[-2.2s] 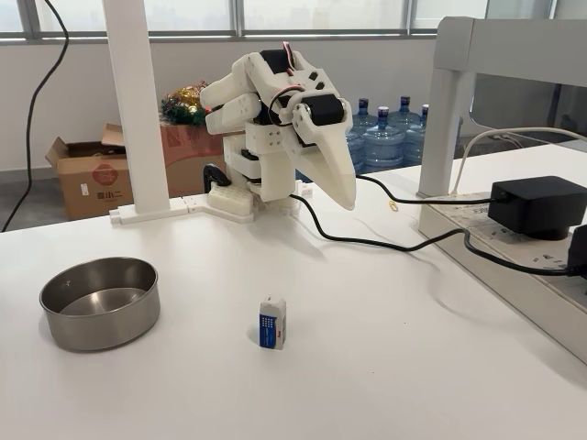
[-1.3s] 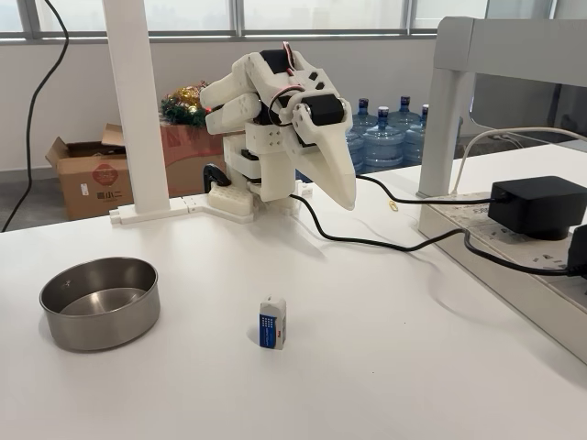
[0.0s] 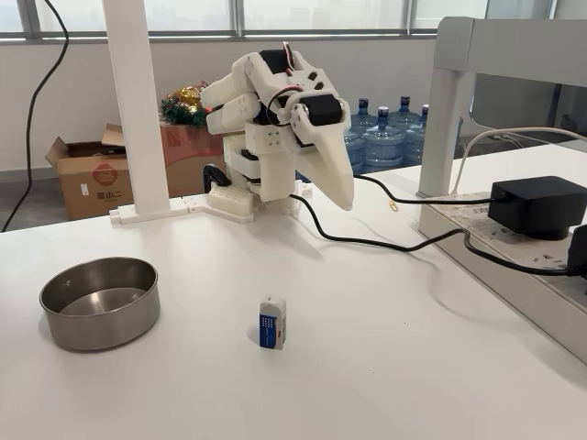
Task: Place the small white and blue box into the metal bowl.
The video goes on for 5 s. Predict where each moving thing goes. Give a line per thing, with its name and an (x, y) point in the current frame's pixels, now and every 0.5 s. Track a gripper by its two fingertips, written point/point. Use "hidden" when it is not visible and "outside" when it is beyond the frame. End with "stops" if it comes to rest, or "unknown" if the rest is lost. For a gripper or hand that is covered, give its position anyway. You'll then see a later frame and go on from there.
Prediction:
gripper: (349, 213)/(350, 212) (349, 212)/(350, 212) (343, 212)/(343, 211) (307, 251)/(306, 251) (289, 271)/(282, 272) (288, 281)/(240, 284) (291, 301)/(241, 306) (301, 316)/(249, 321) (306, 325)/(254, 331) (307, 331)/(253, 337) (307, 342)/(252, 348)

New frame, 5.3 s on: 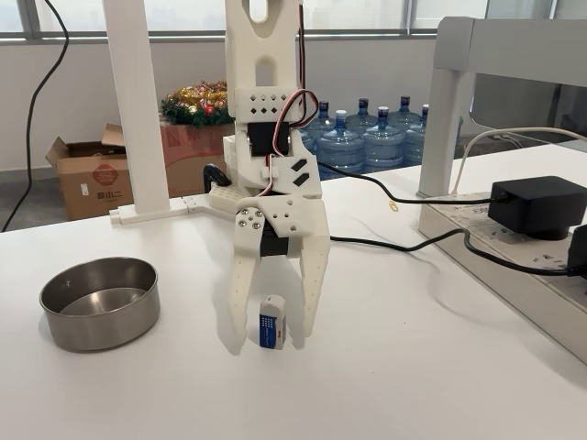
small white and blue box: (272, 323) (272, 323) (272, 323) (271, 318) (254, 296) (202, 254) (116, 230) (94, 237) (127, 305) stops
gripper: (307, 342)/(253, 348) (298, 344)/(252, 348) (291, 344)/(254, 347) (283, 343)/(268, 344) (283, 332)/(268, 333) (203, 269)/(188, 268) (102, 243)/(89, 239) (74, 241)/(61, 236) (90, 253)/(67, 244) (221, 270)/(220, 269) (398, 250)/(397, 250)

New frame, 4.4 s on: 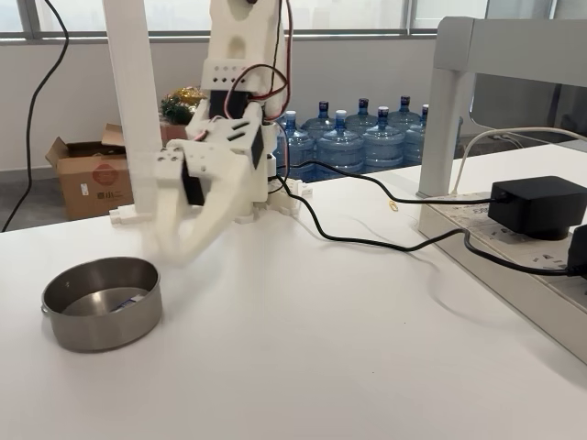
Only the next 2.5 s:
gripper: (173, 267)/(167, 266) (368, 257)/(366, 258) (408, 198)/(408, 197) (386, 178)/(386, 177) (350, 214)/(350, 214) (349, 214)/(350, 214)

